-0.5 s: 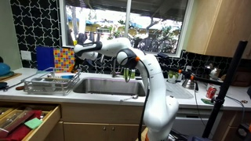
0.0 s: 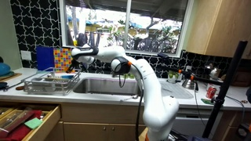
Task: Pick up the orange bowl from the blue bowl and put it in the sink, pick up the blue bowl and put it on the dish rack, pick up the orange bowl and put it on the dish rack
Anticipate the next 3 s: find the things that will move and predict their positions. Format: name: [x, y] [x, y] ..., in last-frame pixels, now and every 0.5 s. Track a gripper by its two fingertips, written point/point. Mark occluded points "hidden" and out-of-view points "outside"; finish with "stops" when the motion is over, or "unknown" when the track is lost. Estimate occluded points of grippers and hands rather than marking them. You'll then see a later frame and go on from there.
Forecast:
gripper: [67, 72]/[67, 73] [66, 73]/[66, 73] [66, 74]/[66, 74] [66, 76]/[66, 76] [67, 74]/[65, 76] [67, 67]/[64, 70] [74, 60]/[69, 62]

